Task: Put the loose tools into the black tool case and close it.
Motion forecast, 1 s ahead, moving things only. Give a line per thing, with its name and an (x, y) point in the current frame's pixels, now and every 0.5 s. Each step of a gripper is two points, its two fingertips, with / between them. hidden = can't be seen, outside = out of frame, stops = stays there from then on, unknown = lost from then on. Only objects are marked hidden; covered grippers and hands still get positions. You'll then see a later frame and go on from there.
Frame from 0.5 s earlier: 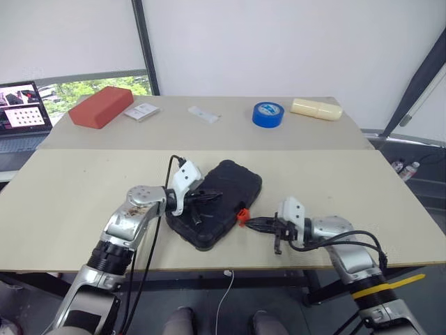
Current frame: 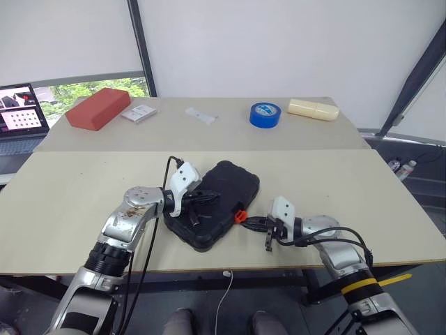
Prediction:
left gripper: (220, 195)/(217, 193) (214, 199)/(209, 194) (196, 209)/(188, 195)
right gripper: (240, 223)/(242, 221) (246, 217)/(249, 211) (261, 216)/(265, 201)

